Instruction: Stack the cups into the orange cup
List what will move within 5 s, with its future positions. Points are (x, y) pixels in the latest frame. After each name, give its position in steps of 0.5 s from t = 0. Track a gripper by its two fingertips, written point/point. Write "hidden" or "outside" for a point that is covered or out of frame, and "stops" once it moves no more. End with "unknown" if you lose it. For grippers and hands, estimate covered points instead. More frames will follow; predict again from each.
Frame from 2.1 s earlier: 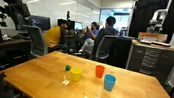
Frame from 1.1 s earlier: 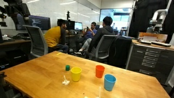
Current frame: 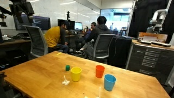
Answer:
gripper: (32, 23)/(23, 23) (48, 20)/(39, 20) (66, 25)/(57, 24) (75, 35)/(66, 33) (80, 43)/(72, 40) (82, 49)/(75, 44) (83, 57)/(78, 50) (84, 64)/(79, 56) (83, 69)/(78, 61) (81, 73)/(76, 64) (80, 75)/(75, 67)

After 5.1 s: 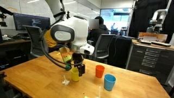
yellow cup: (76, 74) (76, 74) (76, 74) (75, 74) (75, 72) (75, 70) (78, 62) (84, 53) (92, 46) (98, 45) (101, 48)
gripper: (80, 76)/(75, 67) (81, 78)/(76, 69) (81, 80)/(75, 72) (78, 78)/(76, 74) (77, 76)/(77, 75) (78, 74)/(77, 73) (81, 65)/(81, 65) (87, 56)/(87, 56) (95, 48)/(95, 48) (103, 47)/(102, 46) (106, 50)/(106, 50)

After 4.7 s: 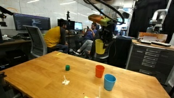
yellow cup: (100, 47) (102, 48) (102, 52) (101, 56) (102, 58) (102, 60) (100, 62) (100, 63) (99, 65) (99, 68) (98, 68)
gripper: (105, 49)/(104, 48) (107, 50)/(106, 50) (105, 53)/(105, 53) (105, 59)/(105, 58) (107, 61)/(106, 61) (106, 62)/(105, 62) (104, 65)/(104, 64) (103, 66)/(103, 66) (102, 68)/(102, 67) (102, 71)/(101, 70) (102, 71)/(102, 71)

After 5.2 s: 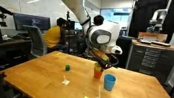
gripper: (102, 71)/(102, 71) (103, 71)/(101, 70) (105, 69)/(98, 64) (103, 65)/(96, 60) (106, 58)/(97, 52) (117, 60)/(105, 50) (133, 68)/(117, 54) (135, 73)/(120, 58) (131, 70)/(118, 57) (121, 67)/(110, 56) (121, 67)/(109, 57)

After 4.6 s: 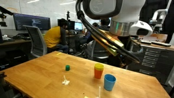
blue cup: (110, 82) (110, 82) (110, 82) (110, 82) (110, 82) (110, 82) (110, 82) (110, 82) (110, 81) (110, 80) (110, 73)
gripper: (121, 67)/(109, 56) (121, 67)/(109, 57) (122, 67)/(110, 56) (125, 71)/(113, 60) (126, 77)/(115, 66) (122, 82)/(113, 71) (121, 88)/(112, 76) (121, 92)/(112, 80) (115, 86)/(111, 81) (114, 83)/(114, 82) (115, 80)/(115, 80)

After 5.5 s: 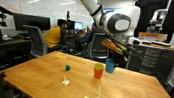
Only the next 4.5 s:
blue cup: (110, 66) (106, 62) (102, 62) (100, 62) (101, 62) (101, 65) (100, 67) (99, 69) stops
gripper: (115, 68)/(115, 68) (111, 63)/(111, 62) (101, 64)/(101, 64) (104, 62)/(104, 62) (105, 62)/(105, 62) (105, 64)/(105, 64) (108, 68)/(107, 68) (104, 70)/(103, 69) (105, 71)/(102, 69) (108, 72)/(100, 66)

